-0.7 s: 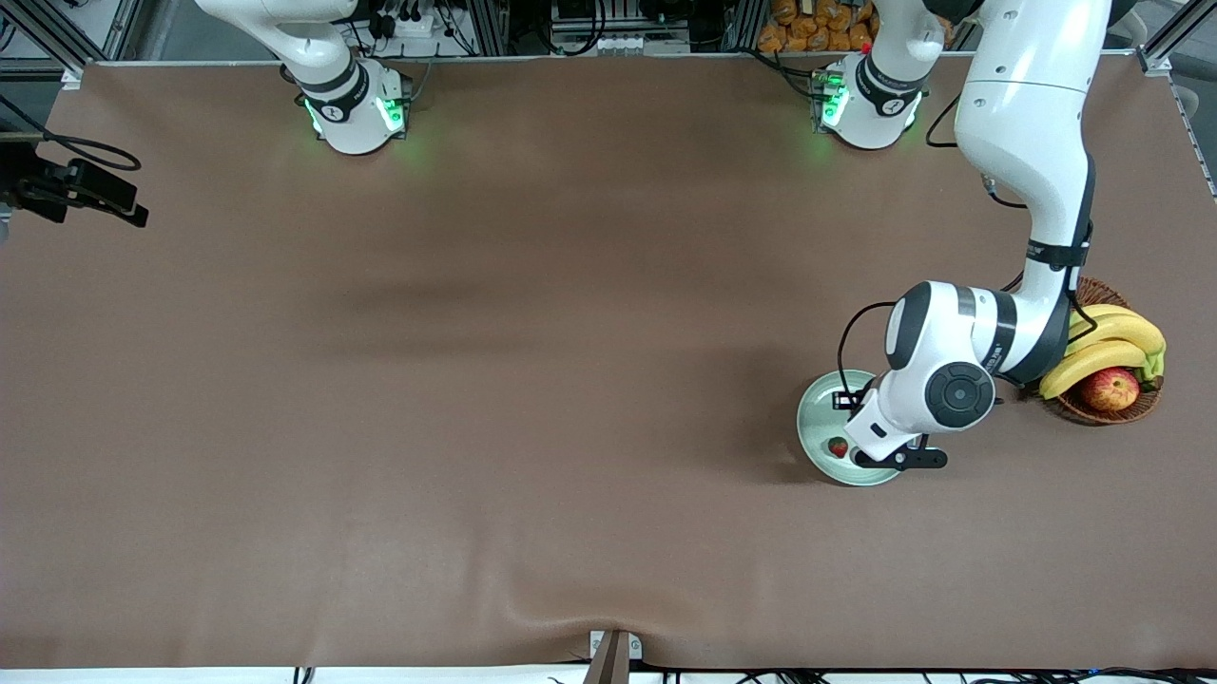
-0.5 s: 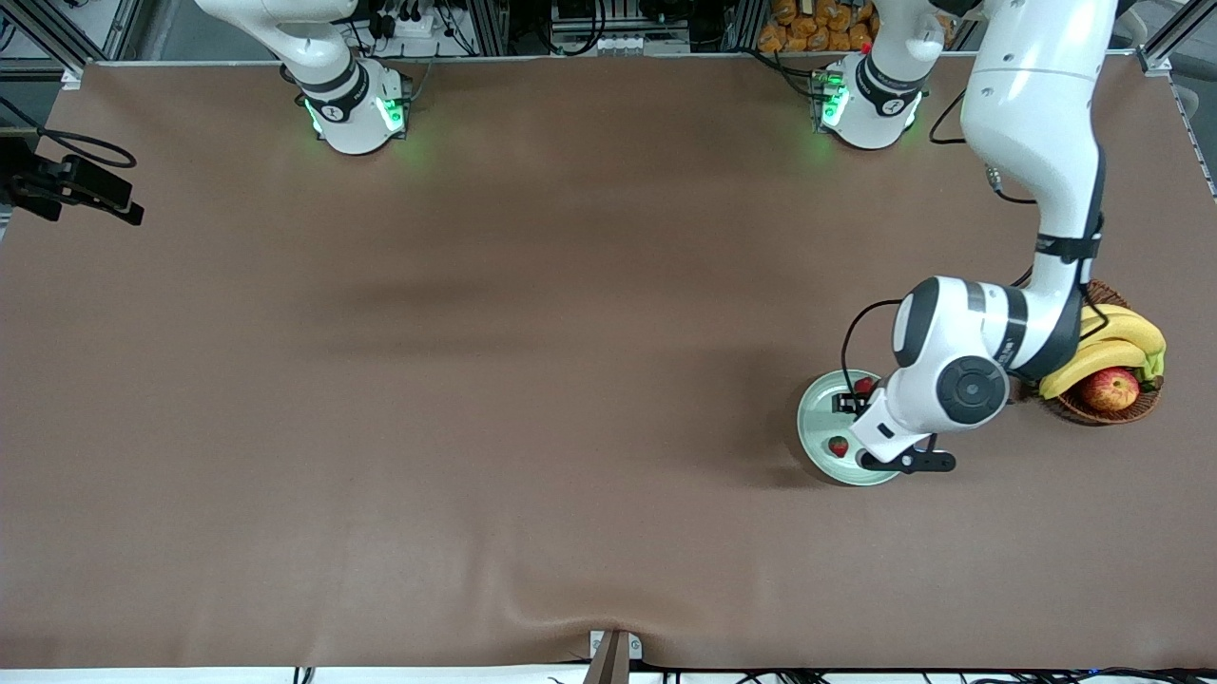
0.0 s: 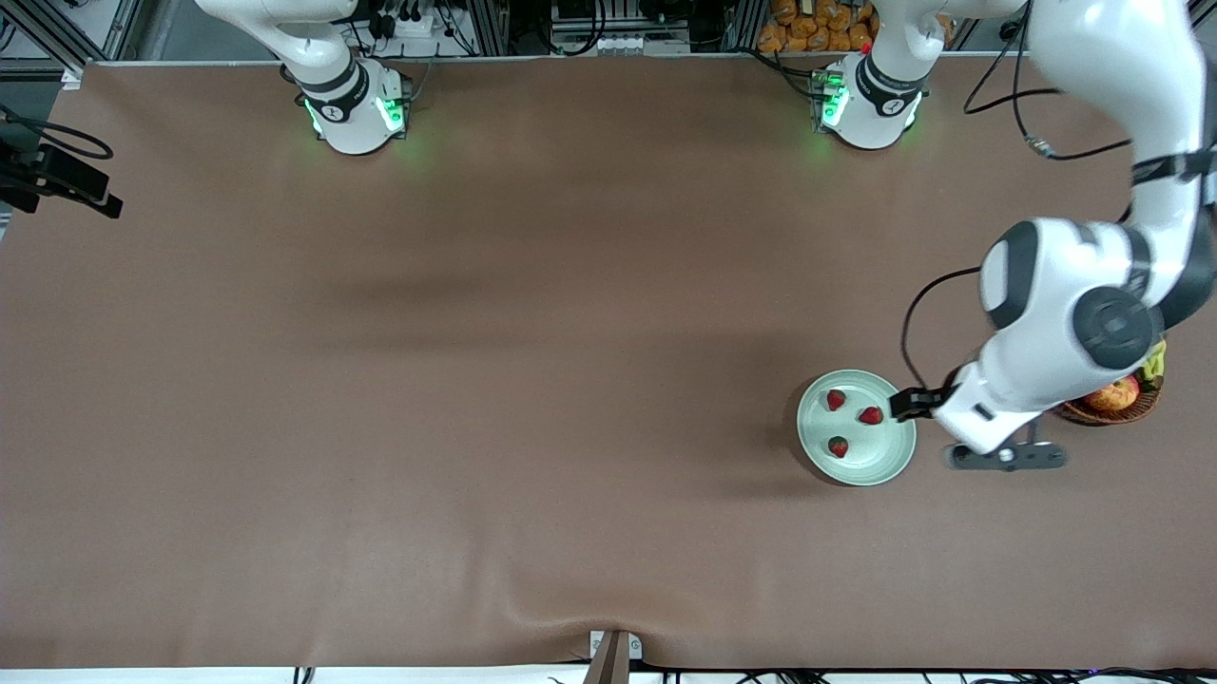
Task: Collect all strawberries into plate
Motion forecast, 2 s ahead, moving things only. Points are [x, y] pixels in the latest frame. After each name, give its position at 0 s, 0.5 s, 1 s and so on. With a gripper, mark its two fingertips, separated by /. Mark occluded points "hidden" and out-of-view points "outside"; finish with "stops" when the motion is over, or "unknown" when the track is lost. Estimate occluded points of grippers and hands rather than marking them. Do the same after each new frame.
robot's left gripper: [899, 416]/[962, 415] [982, 358]/[1054, 352] [1030, 302]/[1107, 294] [1047, 271]/[1121, 261] [1056, 257]/[1131, 247]

